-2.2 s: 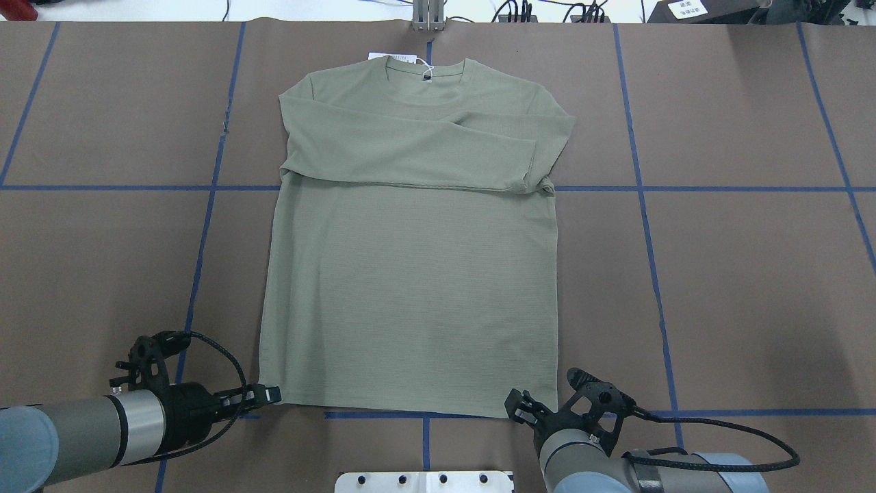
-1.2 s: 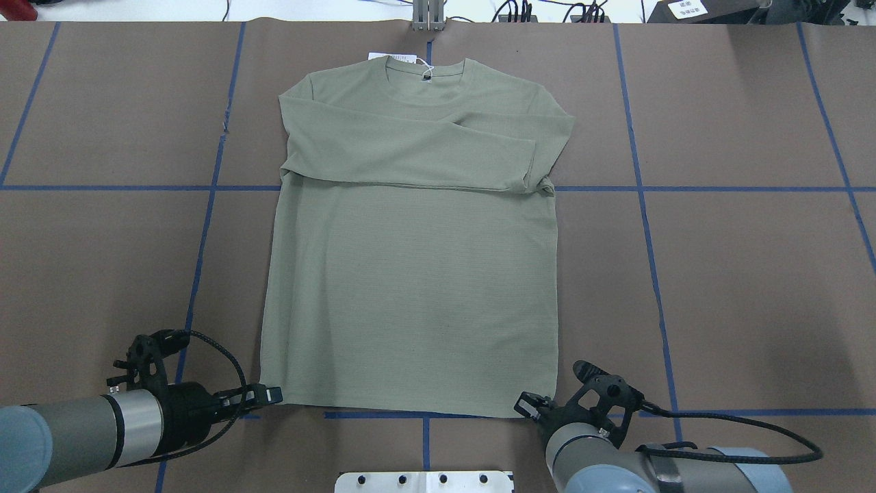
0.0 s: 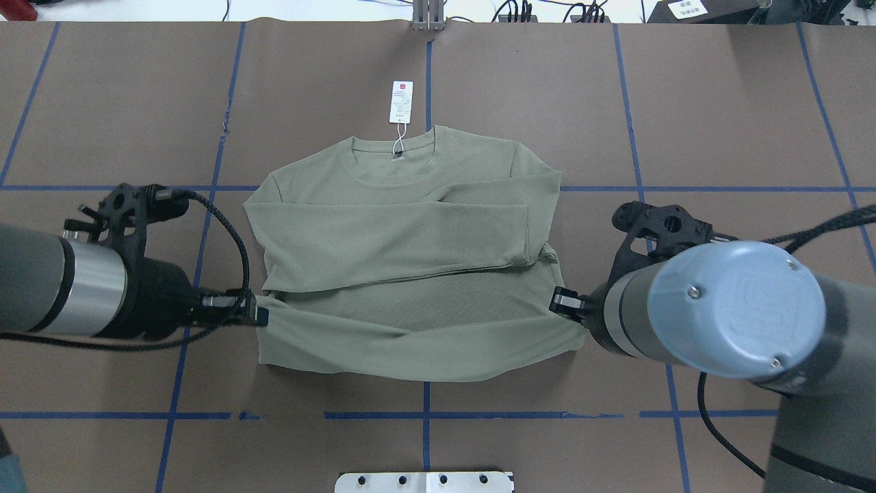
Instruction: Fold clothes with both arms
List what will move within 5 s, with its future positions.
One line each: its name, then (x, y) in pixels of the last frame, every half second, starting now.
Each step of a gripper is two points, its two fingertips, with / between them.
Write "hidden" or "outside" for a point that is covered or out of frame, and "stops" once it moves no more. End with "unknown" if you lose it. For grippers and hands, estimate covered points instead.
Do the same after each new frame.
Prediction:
olive green long-sleeve shirt: (412, 256) (411, 237) (410, 231) stops
robot's left gripper: (264, 318)/(266, 317) (263, 188)/(265, 188) (273, 152)/(276, 152) (274, 158)/(276, 158) (276, 159)/(278, 159) (277, 159)/(281, 159) (271, 177)/(303, 181) (263, 247)/(308, 243) (249, 271)/(283, 265) (253, 289)/(285, 283) (268, 300)/(284, 298)
robot's right gripper: (587, 320)/(589, 321) (556, 211)/(558, 211) (539, 162)/(541, 163) (538, 153)/(539, 154) (543, 142)/(545, 143) (542, 140)/(558, 141) (539, 116)/(585, 117) (555, 98)/(605, 98) stops

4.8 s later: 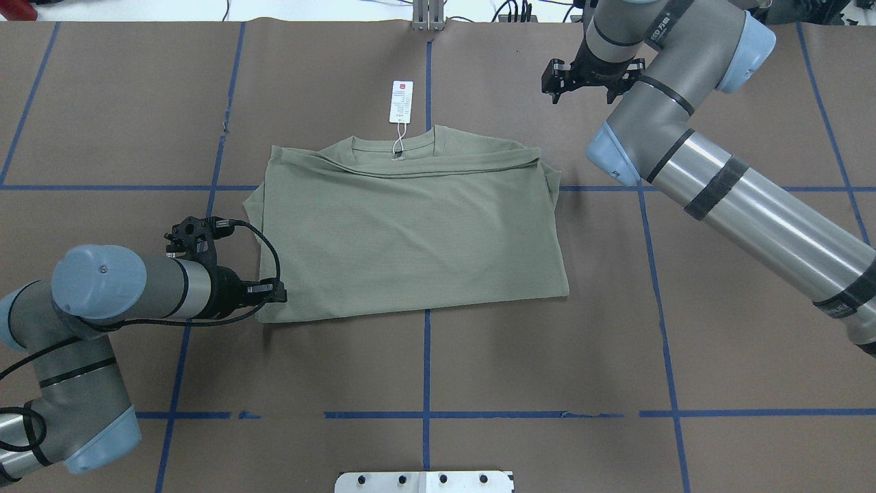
olive green long-sleeve shirt: (408, 226) (408, 226) (379, 214) (350, 184) (329, 163) (324, 162) (324, 162) (324, 162) (324, 162) (324, 162) (334, 173)
robot's left gripper: (263, 298)/(287, 295) (273, 300)/(275, 300) (227, 235)/(228, 235) (209, 124)/(210, 124) (221, 54)/(224, 55) (193, 41)/(233, 50) (184, 47)/(227, 55) stops
robot's right gripper: (556, 100)/(605, 100) (555, 100)/(605, 100) (555, 100)/(604, 100) (553, 100)/(603, 100) (538, 103)/(588, 106) (451, 134)/(495, 153) (423, 182)/(456, 204) (427, 201)/(450, 216) (432, 205)/(448, 215) (431, 209)/(447, 219) (439, 216)/(440, 216)

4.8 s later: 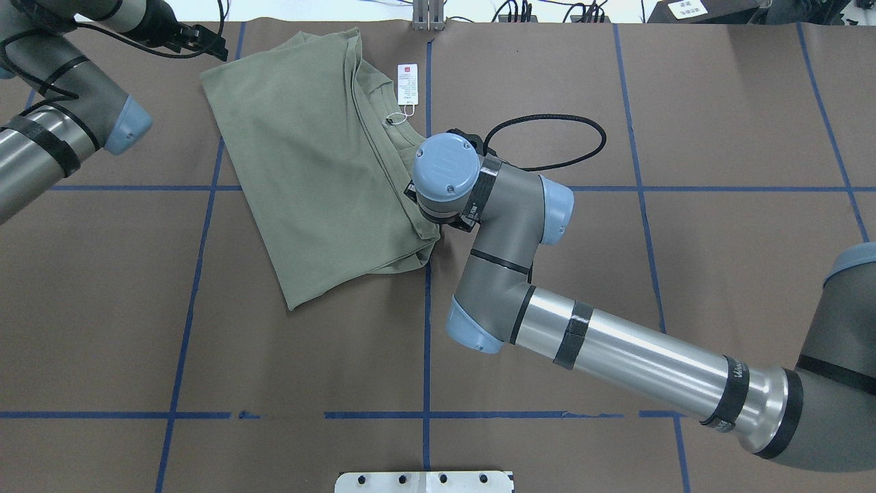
olive green long-sleeve shirt: (324, 162) (351, 195) (379, 228) (406, 260) stops
robot's right gripper: (436, 214)/(443, 218) (453, 224)/(454, 224) (493, 304)/(494, 304) (499, 351)/(501, 352) (485, 339)/(509, 345) (451, 268)/(505, 271) (450, 233)/(499, 230) (447, 224)/(495, 221) (450, 219)/(497, 215) (454, 220)/(500, 216) (460, 219)/(506, 212)

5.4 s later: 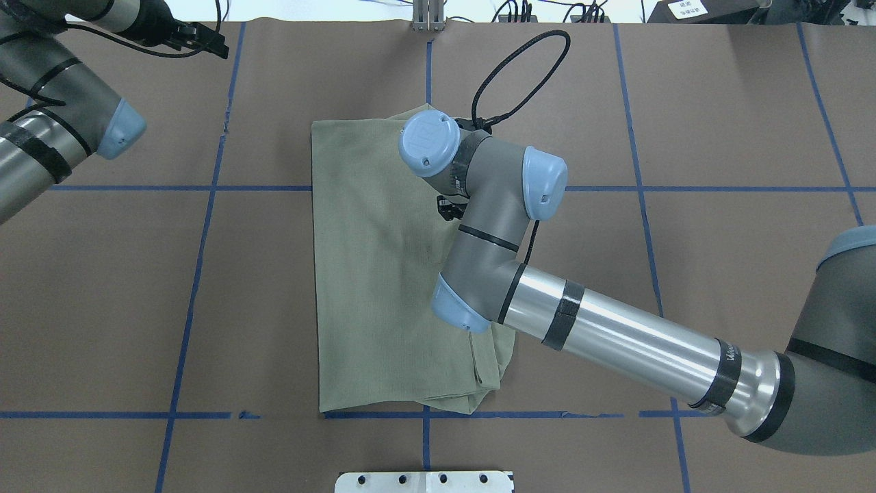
robot's left gripper: (184, 45)/(227, 53) (184, 45)/(227, 53) (184, 45)/(227, 53) (184, 46)/(227, 54) (184, 46)/(227, 54) (184, 46)/(227, 55) (184, 46)/(227, 55) (185, 47)/(227, 55) (183, 57)/(225, 64) (202, 134)/(243, 130) (259, 279)/(299, 259)
robot's right gripper: (472, 218)/(518, 208) (511, 217)/(556, 202) (507, 216)/(555, 201) (460, 250)/(510, 246) (466, 284)/(516, 280) (474, 295)/(522, 289) (488, 298)/(536, 290) (548, 309)/(598, 295) (527, 303)/(579, 290) (501, 297)/(552, 300) (518, 294)/(561, 315)

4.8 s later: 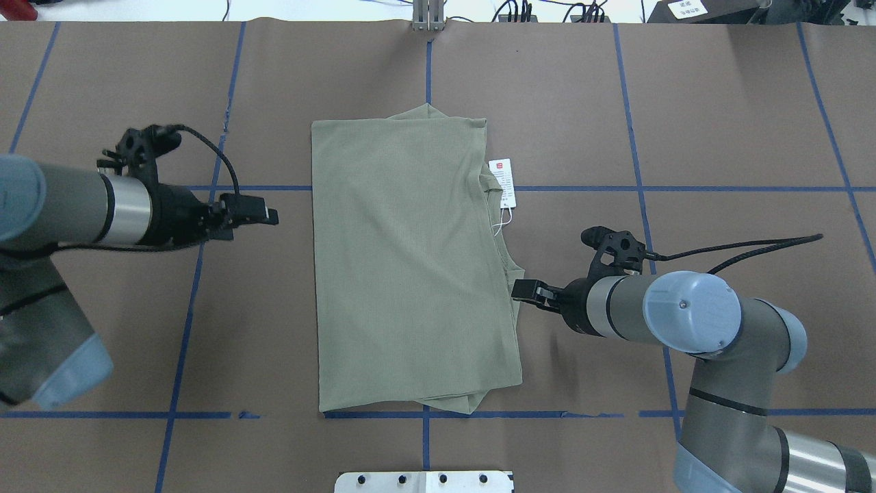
robot's left gripper: (235, 228)/(276, 215) (294, 345)/(330, 315) (306, 379)/(335, 350) (307, 405)/(339, 378) (310, 416)/(344, 390) (320, 415)/(352, 391) (321, 415)/(354, 391) (324, 413)/(353, 392) (329, 410)/(351, 394) (341, 401)/(342, 400) (349, 399)/(350, 399)
robot's right gripper: (515, 295)/(562, 310) (513, 294)/(554, 321) (507, 299)/(547, 326) (505, 299)/(546, 327) (505, 299)/(546, 327) (505, 299)/(546, 327) (505, 299)/(545, 327) (505, 299)/(545, 327) (505, 300)/(545, 328) (503, 304)/(544, 332) (496, 328)/(534, 361)

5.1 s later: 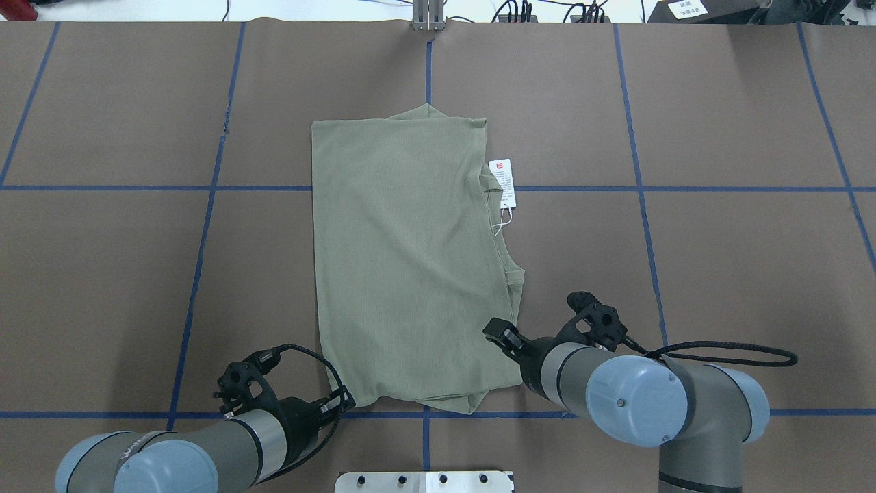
olive green long-sleeve shirt: (411, 264) (411, 264) (411, 264) (411, 264) (411, 264) (411, 264) (411, 264) (412, 279) (414, 285) (414, 279) (415, 272)
robot's left gripper: (350, 399)/(351, 399) (352, 400)/(353, 399) (352, 400)/(354, 400) (352, 400)/(354, 400) (353, 400)/(354, 400) (353, 400)/(354, 400) (353, 400)/(354, 400) (359, 405)/(360, 404) (345, 423)/(346, 422) (351, 349)/(353, 348) (341, 271)/(343, 271)
robot's right gripper: (492, 333)/(529, 367) (480, 348)/(516, 381) (479, 350)/(515, 381) (477, 350)/(512, 381) (474, 351)/(502, 376) (474, 352)/(499, 375) (480, 359)/(487, 366) (482, 357)/(484, 360) (494, 365)/(497, 368) (481, 315)/(484, 318) (468, 254)/(471, 256)

